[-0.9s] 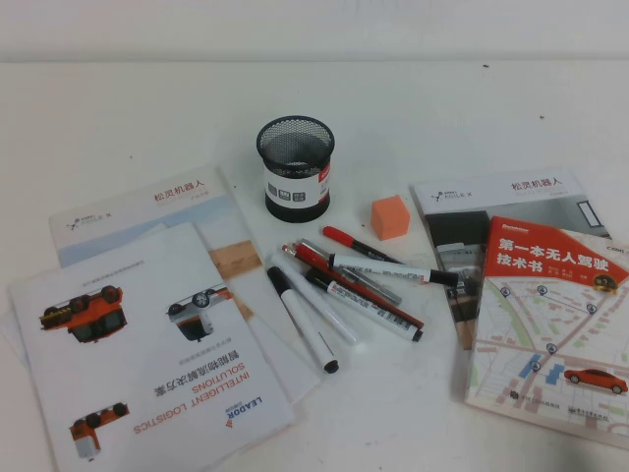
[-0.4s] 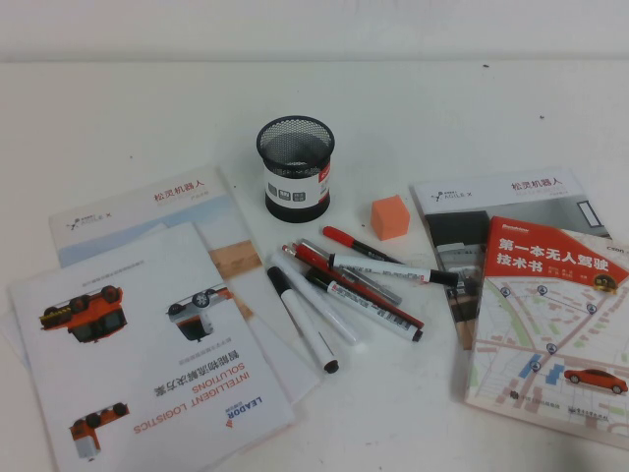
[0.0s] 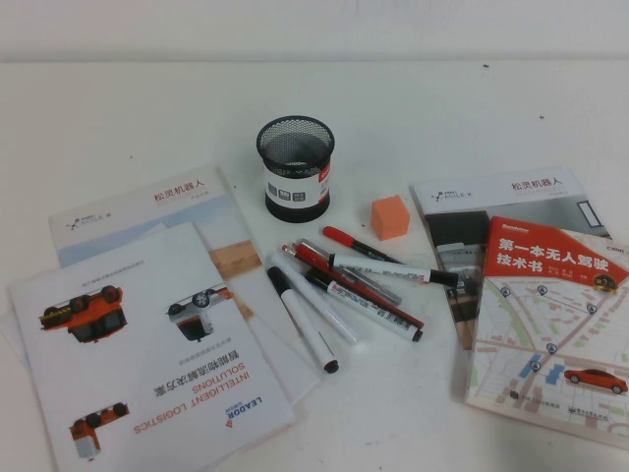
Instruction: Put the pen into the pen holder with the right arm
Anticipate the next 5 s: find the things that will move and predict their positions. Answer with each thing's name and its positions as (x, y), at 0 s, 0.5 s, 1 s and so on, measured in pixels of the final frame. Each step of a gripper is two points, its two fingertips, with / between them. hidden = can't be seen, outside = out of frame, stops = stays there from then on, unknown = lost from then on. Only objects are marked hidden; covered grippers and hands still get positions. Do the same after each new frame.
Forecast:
white marker with black cap: (303, 319) (303, 319) (303, 319) (303, 319) (303, 319) (303, 319) (303, 319) (303, 319) (303, 319) (310, 313) (295, 261)
robot's right gripper: outside outside outside outside (605, 294)/(605, 294) (413, 264)/(413, 264) (343, 303)/(343, 303) (305, 315)/(325, 300) (304, 323)/(323, 308) (312, 331)/(323, 322) (294, 281)/(305, 273)

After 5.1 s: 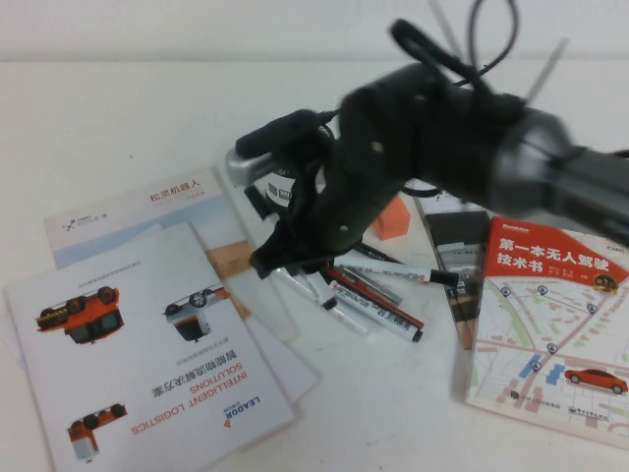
white marker with black cap: (291, 249) (320, 97) (304, 64) (300, 76) (305, 118) (308, 136) stops
robot's right gripper: (291, 262)/(303, 254) (310, 118)/(324, 113) (314, 52)/(328, 47) (286, 73)/(298, 67) (286, 96)/(315, 84) (341, 7)/(342, 7) (473, 18)/(473, 18) (575, 98)/(575, 98) outside outside outside

